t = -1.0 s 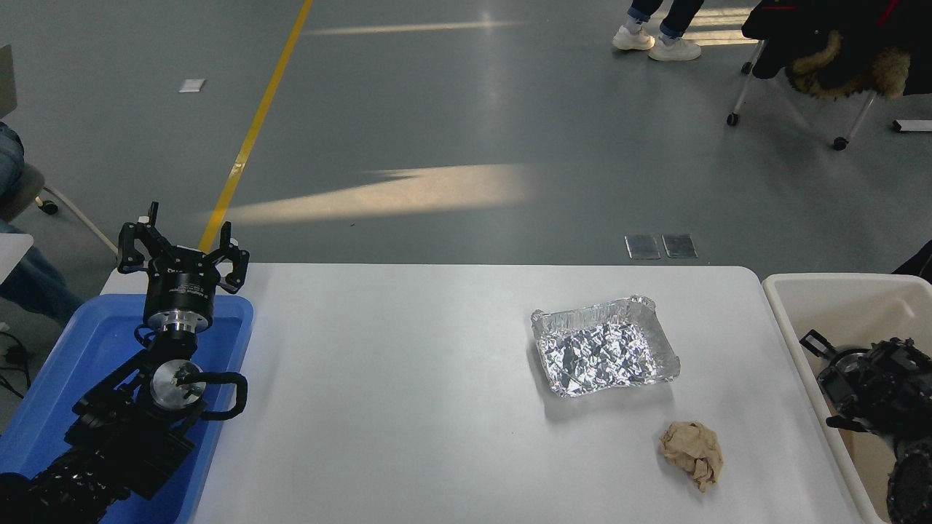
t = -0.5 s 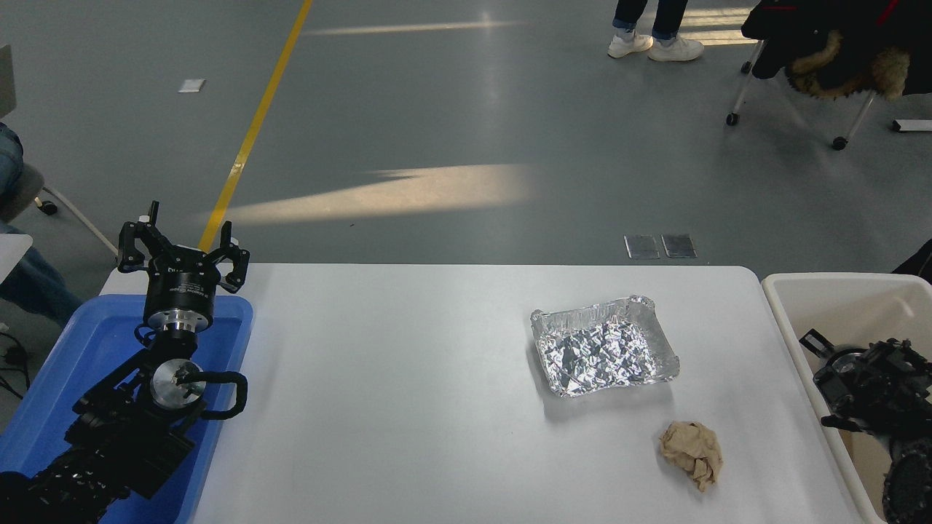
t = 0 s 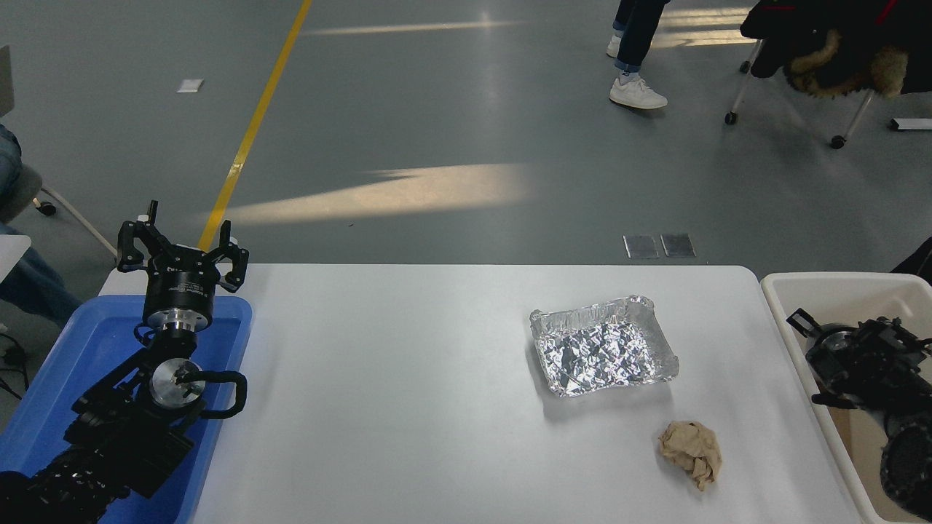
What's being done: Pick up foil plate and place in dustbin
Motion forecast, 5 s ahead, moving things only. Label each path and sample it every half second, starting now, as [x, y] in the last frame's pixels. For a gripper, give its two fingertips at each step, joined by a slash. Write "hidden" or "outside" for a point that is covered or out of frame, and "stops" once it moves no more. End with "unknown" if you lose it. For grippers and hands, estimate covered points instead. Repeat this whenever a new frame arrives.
aluminium foil tray: [604, 346] [604, 346] [604, 346] [604, 346] [604, 346] [604, 346] [604, 346] [604, 346] [603, 343] [599, 324] [613, 295]
robot's right gripper: [804, 324]/[838, 353] [769, 273]/[826, 308] [684, 236]/[764, 259] [681, 243]/[772, 260] [710, 266]/[782, 283] [682, 321]/[741, 342] [658, 329]/[708, 342] [650, 335]/[699, 337] [663, 348]/[663, 348] [654, 352]/[654, 352] [690, 321]/[690, 321]

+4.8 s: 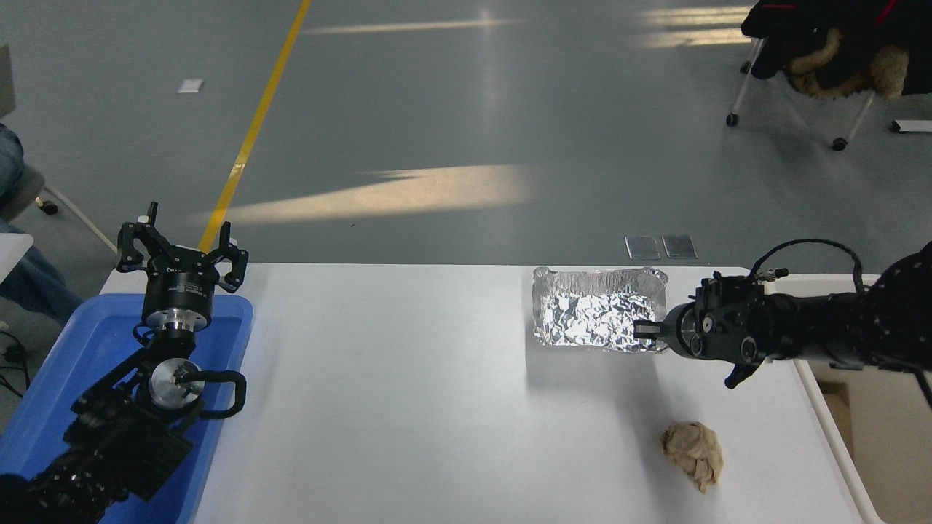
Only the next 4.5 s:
aluminium foil tray: [599, 309] [637, 272] [631, 213] [713, 200] [827, 261] [893, 334] [894, 373] hidden hidden hidden
robot's right gripper: [666, 331]/[666, 331] [726, 293]/[726, 293] [736, 237]/[736, 237] [811, 244]/[811, 244] [903, 324]/[903, 324] outside outside outside [834, 310]/[903, 350] [736, 252]/[816, 279]

